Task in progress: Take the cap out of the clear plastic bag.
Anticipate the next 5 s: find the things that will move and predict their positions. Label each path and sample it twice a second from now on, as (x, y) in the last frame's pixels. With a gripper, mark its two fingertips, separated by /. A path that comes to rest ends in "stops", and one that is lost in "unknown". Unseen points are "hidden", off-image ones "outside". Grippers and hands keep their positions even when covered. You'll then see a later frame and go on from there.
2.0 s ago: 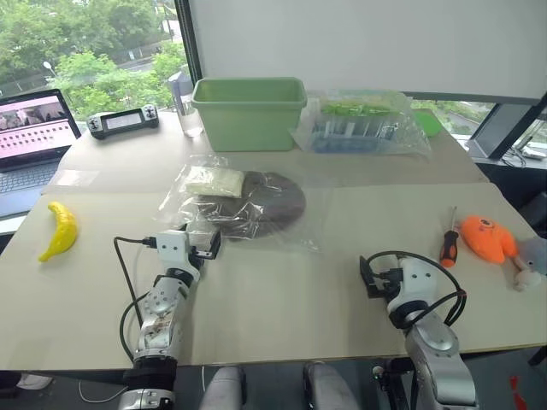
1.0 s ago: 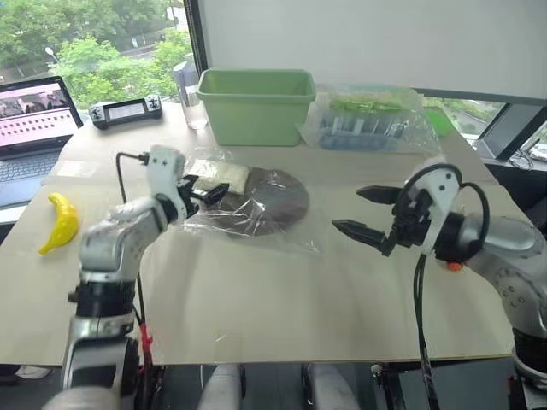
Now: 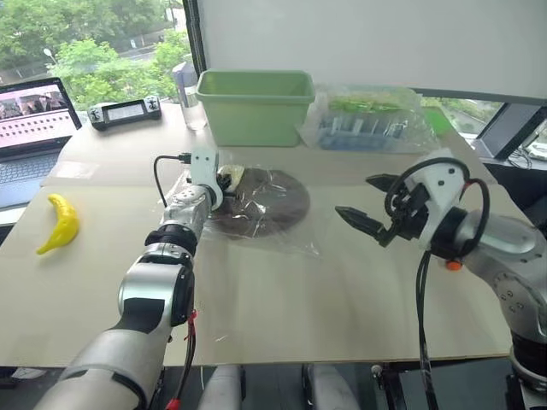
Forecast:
brown cap: (257, 202) (253, 201) (262, 201) (258, 201) (251, 201) (245, 201) (249, 201) (244, 202) (243, 201) (251, 208) (260, 216)
clear plastic bag: (250, 201) (248, 200) (254, 199) (251, 199) (244, 199) (240, 200) (244, 201) (239, 201) (238, 201) (246, 208) (253, 214)
small white packet: (216, 178) (150, 156) (96, 182) (107, 192) hidden hidden (109, 199) stops
left gripper: (214, 173)/(229, 179) (147, 153)/(160, 159) (89, 176)/(114, 180) (121, 184)/(156, 194) (182, 190)/(200, 217) (219, 202)/(224, 239) (205, 218)/(212, 254) (211, 226)/(216, 262) stops
right gripper: (334, 208)/(365, 179) (324, 201)/(355, 173) (312, 198)/(339, 169) (309, 211)/(335, 186) (297, 240)/(321, 223) (291, 257)/(311, 251) (325, 245)/(332, 249) (290, 249)/(294, 250) (297, 223)/(301, 229) (309, 239)/(314, 241) (321, 255)/(327, 253)

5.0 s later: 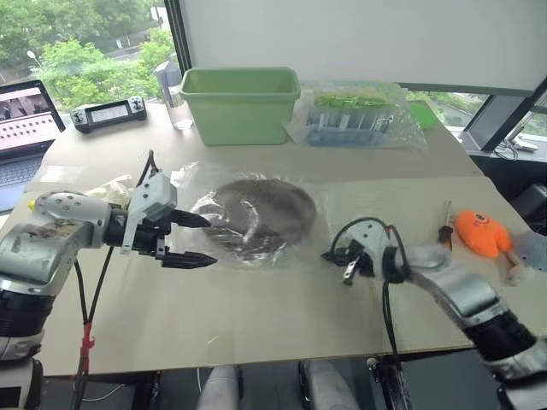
brown cap: (260, 216) (277, 199) (273, 194) (268, 193) (270, 192) (257, 184) (253, 186) (276, 208) (290, 184) (303, 190) (302, 190)
clear plastic bag: (253, 214) (273, 201) (273, 195) (270, 194) (271, 193) (256, 184) (255, 185) (280, 211) (296, 187) (307, 193) (306, 193)
left gripper: (212, 224)/(218, 261) (229, 223)/(233, 258) (245, 218)/(250, 255) (243, 201)/(251, 237) (209, 195)/(223, 227) (172, 214)/(190, 244) (160, 216)/(179, 248) (173, 223)/(185, 255) (207, 214)/(215, 248) (249, 211)/(254, 244) (276, 213)/(278, 248)
right gripper: (321, 255)/(327, 253) (368, 208)/(381, 201) (401, 215)/(434, 198) (356, 221)/(383, 218) (301, 214)/(299, 222) (270, 206)/(269, 211) (273, 207)/(273, 211) (312, 221)/(315, 219) (326, 201)/(329, 197) (375, 243)/(401, 223) (325, 262)/(349, 239)

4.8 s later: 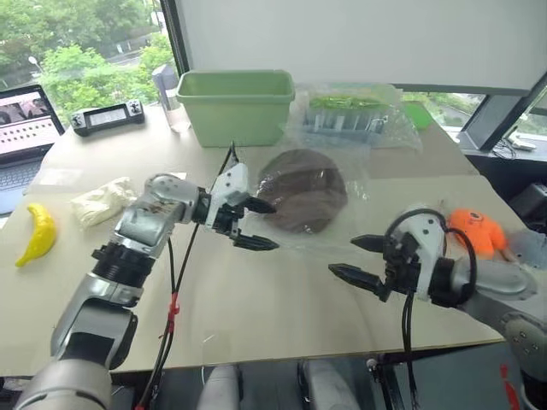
left gripper: (277, 211)/(279, 246) (274, 217)/(276, 252) (270, 215)/(274, 250) (296, 216)/(304, 250) (327, 224)/(336, 239) (323, 221)/(328, 224) (309, 209)/(313, 212) (312, 200)/(316, 204) (300, 214)/(303, 219) (286, 220)/(289, 224) (292, 214)/(293, 220)
right gripper: (328, 266)/(350, 241) (320, 256)/(347, 236) (322, 241)/(336, 232) (322, 202)/(326, 198) (315, 181)/(319, 177) (313, 181)/(317, 177) (314, 181)/(318, 177) (315, 181)/(319, 178) (313, 180)/(317, 176) stops

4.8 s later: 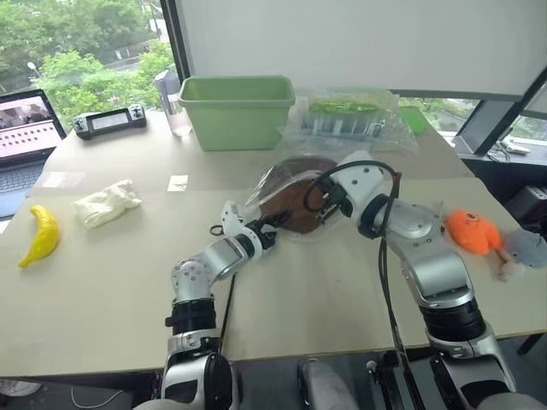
brown cap: (302, 196) (304, 193) (306, 190) (306, 188) (298, 191) (296, 197) (304, 196) (303, 204) (286, 222) (268, 230) (257, 230)
clear plastic bag: (306, 190) (308, 188) (310, 186) (310, 185) (303, 185) (301, 192) (305, 195) (302, 199) (295, 200) (289, 201) (283, 202)
small white packet: (107, 204) (108, 202) (110, 200) (110, 200) (103, 207) (106, 222) (110, 216) (108, 207) (100, 205) (95, 205) (92, 206)
left gripper: (288, 213)/(291, 217) (299, 215)/(296, 225) (309, 218)/(301, 233) (312, 217)/(301, 234) (283, 197)/(287, 204) (279, 205)/(285, 211) (284, 210)/(289, 215) (279, 219)/(281, 224) (261, 237)/(262, 241) (245, 250)/(248, 265) (225, 256)/(233, 286)
right gripper: (310, 181)/(315, 178) (309, 182)/(314, 179) (308, 184)/(313, 180) (308, 184)/(312, 181) (308, 184)/(312, 181) (307, 186)/(311, 183) (296, 205)/(300, 202) (283, 217)/(287, 213) (275, 214)/(279, 211) (271, 213)/(275, 210) (269, 214)/(273, 210)

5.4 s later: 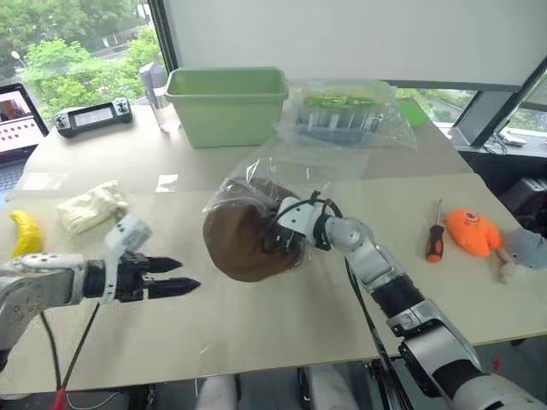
brown cap: (255, 230) (260, 228) (258, 229) (260, 233) (228, 262) (147, 115) (159, 143) (162, 181) (168, 186) stops
clear plastic bag: (281, 202) (283, 201) (280, 201) (281, 201) (276, 199) (276, 193) (277, 189) (282, 190) (284, 186) (269, 182) (264, 187)
small white packet: (91, 207) (91, 207) (89, 208) (90, 208) (82, 211) (80, 212) (92, 206) stops
left gripper: (183, 264)/(201, 284) (232, 261)/(238, 266) (244, 253)/(246, 257) (254, 260)/(254, 264) (207, 304)/(207, 308) (113, 187)/(114, 194) (169, 163)/(173, 168) (176, 200)/(182, 204) (214, 239)/(225, 238) (229, 186)/(261, 197) (212, 132)/(245, 142)
right gripper: (267, 214)/(271, 211) (265, 214)/(269, 210) (266, 214)/(270, 210) (265, 214)/(269, 210) (265, 214)/(269, 211) (264, 210)/(269, 206) (263, 208)/(267, 204) (266, 208)/(270, 204) (266, 203)/(272, 194) (232, 196)/(251, 182) (253, 192)/(279, 188)

